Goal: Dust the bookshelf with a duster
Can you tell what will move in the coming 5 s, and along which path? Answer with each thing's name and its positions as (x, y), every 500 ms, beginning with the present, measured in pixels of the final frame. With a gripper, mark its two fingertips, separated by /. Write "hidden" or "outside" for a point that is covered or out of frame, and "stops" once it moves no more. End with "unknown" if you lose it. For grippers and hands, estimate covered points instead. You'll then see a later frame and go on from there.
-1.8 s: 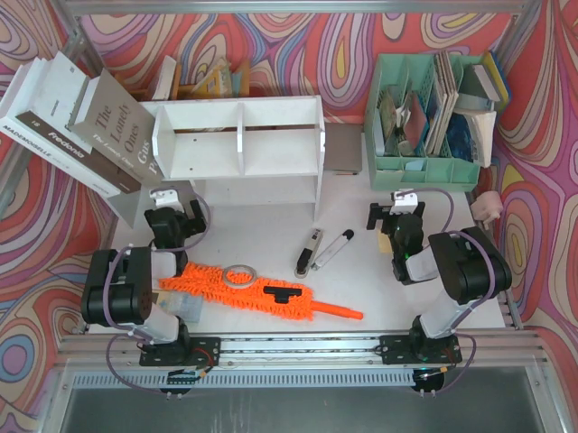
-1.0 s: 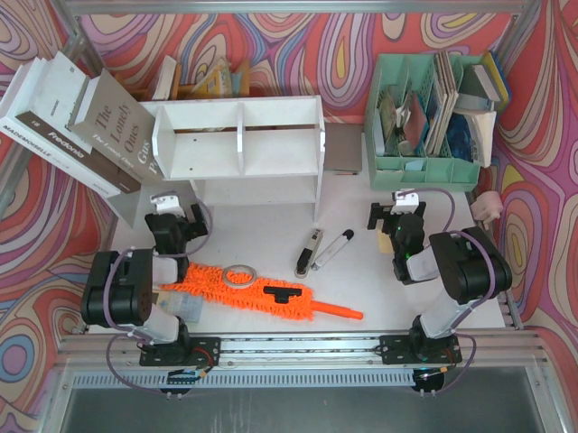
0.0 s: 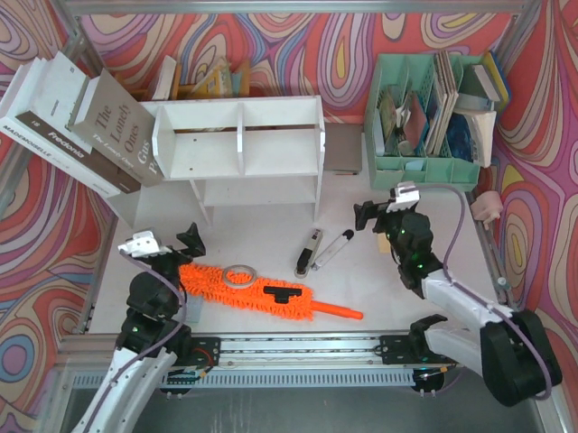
robot's left gripper: (160, 229)/(194, 222) (175, 246)/(203, 232) (155, 259)/(179, 238) (162, 245)/(196, 232) (158, 247)/(191, 234) (157, 247)/(191, 234) (157, 247)/(191, 234) (157, 247)/(191, 234) (157, 247)/(191, 234) (158, 247)/(192, 234) (152, 249)/(186, 235)
robot's right gripper: (356, 204)/(386, 199) (342, 226)/(369, 224) (303, 277)/(324, 259) (283, 304)/(295, 287) (282, 309)/(290, 296) (283, 305)/(287, 296) (280, 300)/(283, 294) (278, 300)/(282, 292) (279, 291)/(281, 287) (293, 280)/(297, 277) (269, 287)/(276, 277)

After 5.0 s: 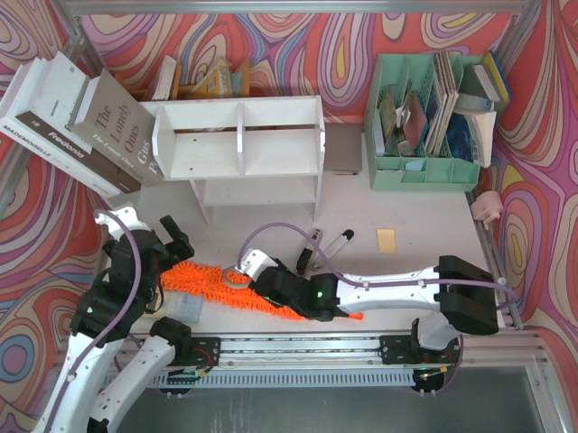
orange fluffy duster: (258, 294) (258, 294) (258, 294) (258, 294) (258, 294) (258, 294) (258, 294) (258, 294) (258, 294) (258, 292) (254, 282)
grey tape ring: (238, 276) hidden hidden hidden hidden hidden hidden (265, 258) stops
robot's left gripper: (151, 249)/(185, 235) (138, 255)/(171, 237) (137, 256)/(170, 238) (136, 256)/(170, 238) (136, 256)/(169, 238) (136, 256)/(170, 237) (134, 258)/(167, 237) (124, 263)/(156, 240) (126, 268)/(156, 244) (130, 273)/(157, 246) (141, 278)/(164, 250)
robot's right gripper: (266, 288)/(274, 277) (239, 289)/(245, 276) (231, 287)/(237, 273) (233, 285)/(236, 279) (239, 277)/(241, 274) (254, 262)/(257, 258) (253, 276)/(264, 258) (250, 302)/(260, 277) (254, 306)/(262, 284) (255, 299)/(259, 289) (250, 283)/(254, 273)

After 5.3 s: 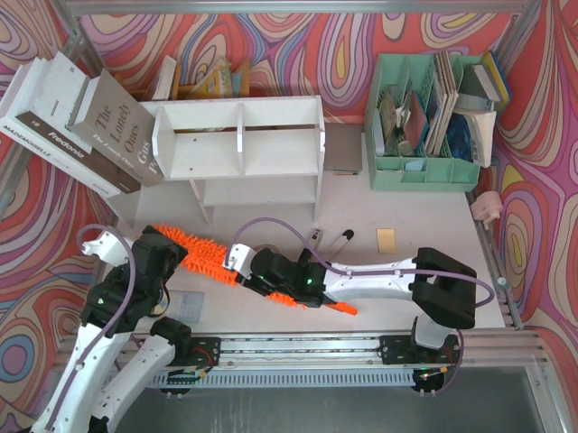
orange fluffy duster: (250, 272) (241, 272) (228, 277) (201, 275) (178, 267) (171, 266) (166, 265) (163, 264) (160, 254) (149, 230) (127, 204)
robot's left gripper: (154, 273)/(177, 245) (166, 267)/(187, 241) (176, 247)/(177, 245) (147, 250)/(149, 246) (118, 245)/(119, 240) (113, 244)/(115, 239) (112, 243)/(113, 238) (110, 244)/(111, 239) (87, 263)/(94, 231) (55, 263)/(79, 231) (45, 272)/(74, 245)
robot's right gripper: (247, 279)/(252, 269) (239, 280)/(244, 269) (233, 289)/(237, 277) (246, 298)/(255, 272) (272, 313)/(280, 283) (265, 307)/(273, 278) (265, 300)/(271, 280) (266, 297)/(268, 288) (271, 289)/(274, 280) (267, 257)/(270, 248) (246, 218)/(248, 208)

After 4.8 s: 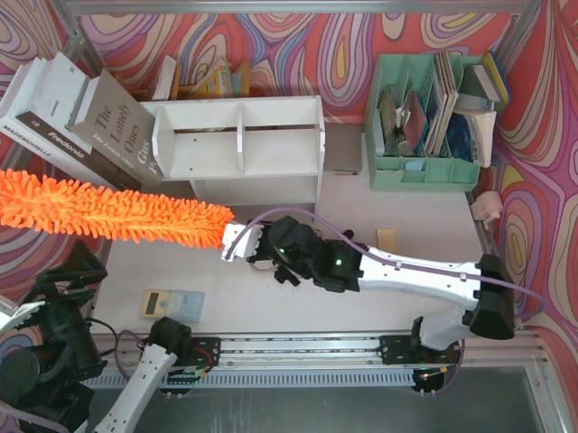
orange fluffy duster: (133, 216) (117, 182) (125, 172) (143, 192) (131, 167) (134, 173) (149, 189) (148, 186) (152, 188) (164, 201) (146, 186)
robot's left gripper: (48, 266)/(77, 240) (60, 267)/(94, 245) (97, 255)/(134, 243) (101, 251)/(138, 243) (119, 246)/(154, 240) (121, 247)/(156, 241) (126, 247)/(159, 241) (123, 248)/(157, 240) stops
robot's right gripper: (251, 229)/(254, 220) (241, 194)/(243, 185) (248, 183)/(250, 174) (259, 200)/(260, 192) (255, 183)/(258, 174) (265, 202)/(267, 193) (263, 195)/(266, 186) (273, 217)/(275, 208) (269, 207)/(272, 198) (274, 218)/(277, 209) (268, 214)/(271, 205)

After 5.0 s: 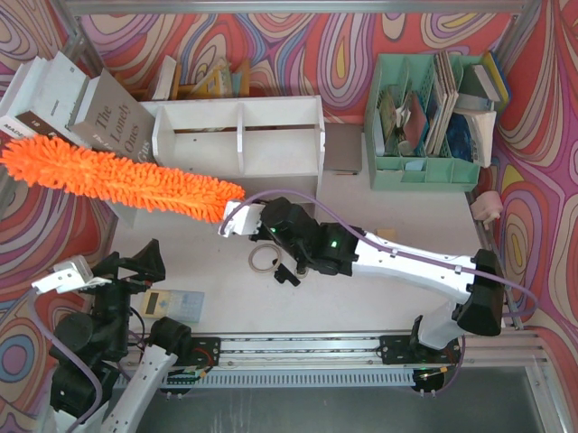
orange fluffy duster: (143, 183) (178, 214) (155, 183) (185, 206) (182, 186) (205, 213) (191, 187) (197, 192) (203, 197) (212, 206) (208, 210)
robot's right gripper: (265, 210)/(269, 201) (282, 233)/(285, 224) (278, 216)/(282, 207) (296, 237)/(299, 228) (294, 222)/(298, 213) (311, 246)/(314, 237) (301, 227)/(305, 219) (313, 248)/(316, 239) (303, 232)/(308, 223) (317, 252)/(321, 243) (300, 241)/(304, 232)

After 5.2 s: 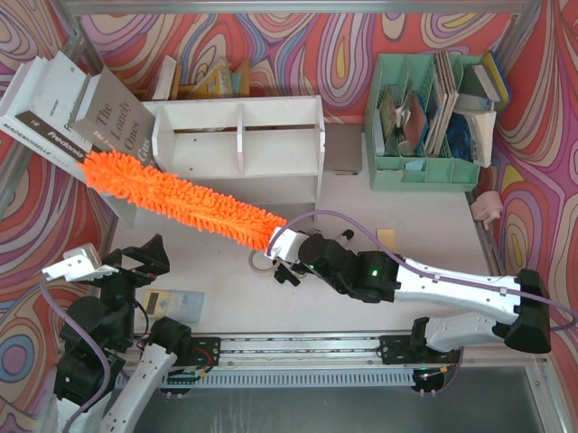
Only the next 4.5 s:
orange fluffy duster: (201, 207) (218, 220) (186, 189) (160, 168) (143, 162) (143, 151) (146, 149) (125, 159) (143, 143) (160, 151)
robot's right gripper: (304, 249)/(308, 240) (315, 258)/(319, 250) (285, 249)/(290, 240) (245, 253)/(252, 245) (232, 251)/(238, 243) (232, 239)/(238, 232) (232, 237)/(239, 230) (216, 253)/(222, 245) (216, 242)/(224, 236) (217, 248)/(224, 243)

